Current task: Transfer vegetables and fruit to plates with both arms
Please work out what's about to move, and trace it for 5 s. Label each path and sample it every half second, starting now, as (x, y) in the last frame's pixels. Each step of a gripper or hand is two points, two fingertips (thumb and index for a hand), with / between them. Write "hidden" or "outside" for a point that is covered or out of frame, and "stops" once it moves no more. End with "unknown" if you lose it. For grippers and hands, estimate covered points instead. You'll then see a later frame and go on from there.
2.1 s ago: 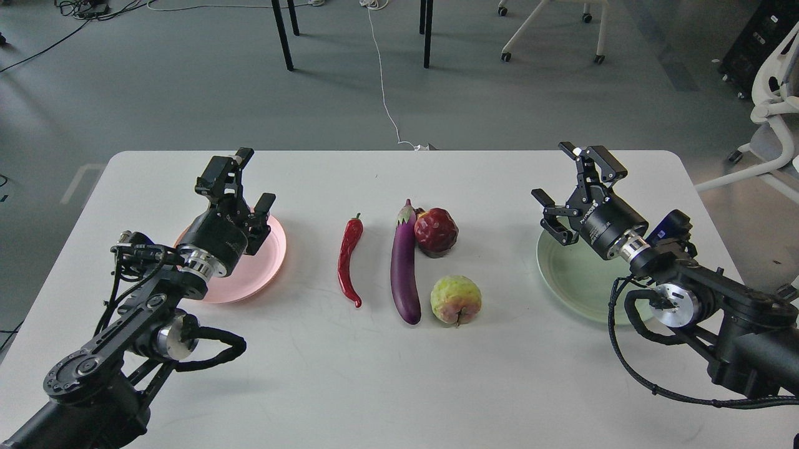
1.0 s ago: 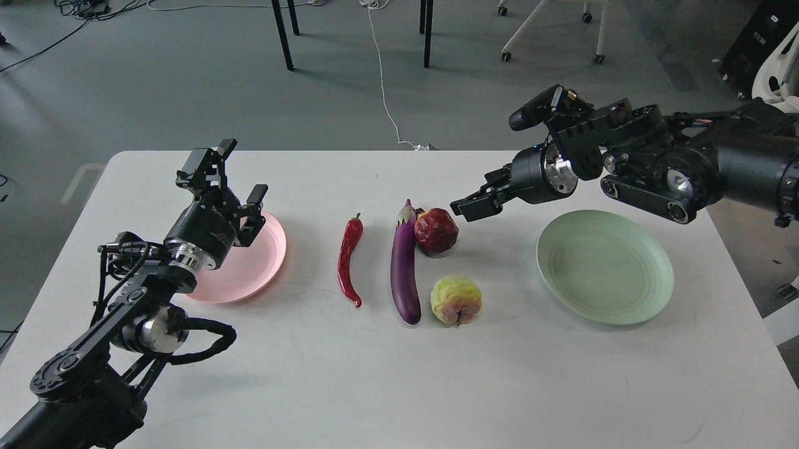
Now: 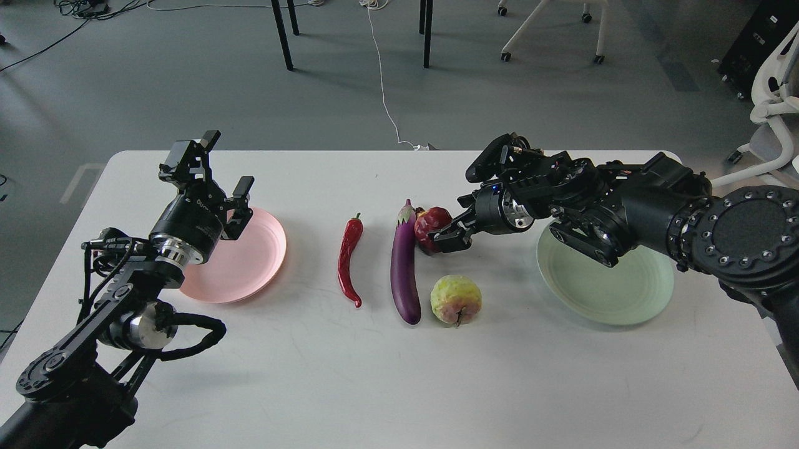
dark red pomegranate: (434, 231) (430, 233) (477, 196) (582, 205) (631, 235) (640, 252) (638, 273) (634, 264) (633, 260) (636, 261) (643, 273)
green and pink round fruit: (456, 301) (456, 301) (456, 301) (456, 301) (456, 301) (456, 301) (456, 301) (494, 275) (549, 240) (601, 224) (596, 246)
robot's left gripper: (213, 133)/(248, 174) (211, 129)/(247, 171) (211, 125)/(247, 168) (216, 124)/(252, 166) (220, 128)/(255, 170) (221, 131)/(256, 173) (217, 128)/(252, 170) (214, 129)/(249, 171) (216, 126)/(252, 168) (222, 129)/(257, 172) (203, 118)/(235, 162)
robot's right gripper: (432, 236)/(460, 206) (426, 234)/(438, 223) (445, 212)/(456, 201) (589, 199)/(602, 185) (611, 235)/(644, 206) (517, 265)/(544, 235) (454, 292)/(477, 258) (452, 307)/(462, 288) (487, 253)/(498, 236) (598, 236)/(619, 208) (572, 226)/(603, 194)

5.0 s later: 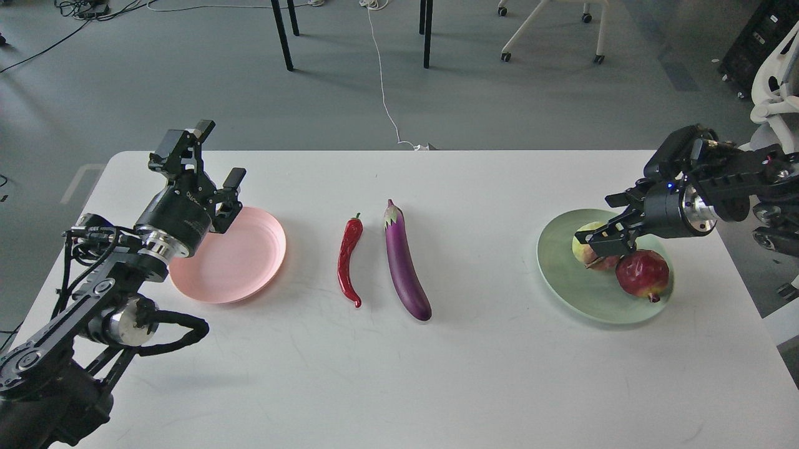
dark red pomegranate: (643, 274) (639, 257) stops
green and pink round fruit: (598, 246) (574, 248) stops
long purple eggplant: (404, 263) (404, 263) (404, 263) (404, 263) (404, 263) (405, 263) (398, 253) (346, 190) (251, 232) (214, 251) (209, 255)
human hand: outside outside outside outside outside outside outside outside (140, 1)/(135, 6) (248, 33)/(245, 43) (448, 52)/(444, 61)
robot's left gripper: (206, 121)/(238, 165) (234, 97)/(244, 134) (396, 201)/(357, 202) (428, 237)/(387, 220) (423, 262)/(381, 246) (425, 268)/(397, 259) (415, 265)/(411, 264) (342, 190)/(337, 191) (225, 238)/(212, 238) (224, 239)/(182, 239) (304, 200)/(265, 196)
robot's right gripper: (577, 233)/(606, 200) (546, 107)/(571, 128) (624, 121)/(600, 165) (646, 125)/(619, 169) (649, 123)/(622, 166) (650, 122)/(623, 166) stops

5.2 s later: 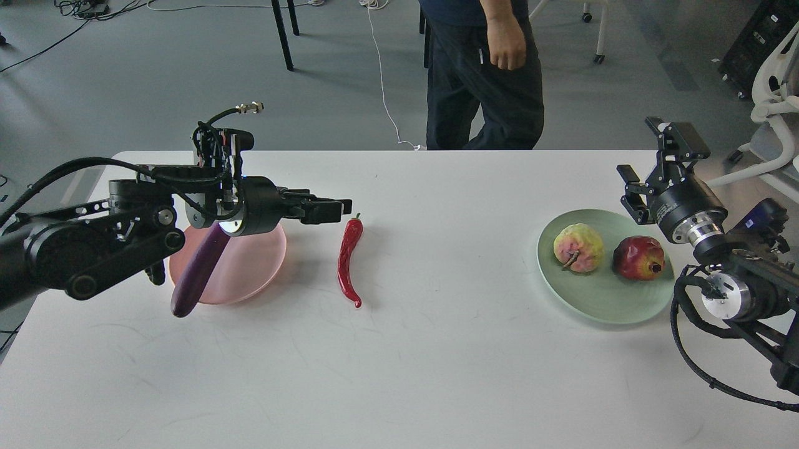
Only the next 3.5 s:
red chili pepper: (348, 259) (348, 259) (348, 259) (351, 260) (357, 259) (302, 259) (246, 258) (245, 258)
robot's left gripper: (350, 205)/(311, 198) (370, 233)/(331, 222) (363, 251)/(327, 239) (352, 247)/(348, 246) (368, 245)/(365, 244) (269, 225)/(264, 223) (256, 231)/(215, 221) (259, 87)/(272, 135)
robot's right gripper: (652, 118)/(623, 161) (656, 118)/(627, 161) (656, 118)/(627, 161) (656, 118)/(627, 161) (652, 118)/(623, 162) (650, 118)/(621, 162) (650, 118)/(621, 161) (640, 92)/(607, 136)

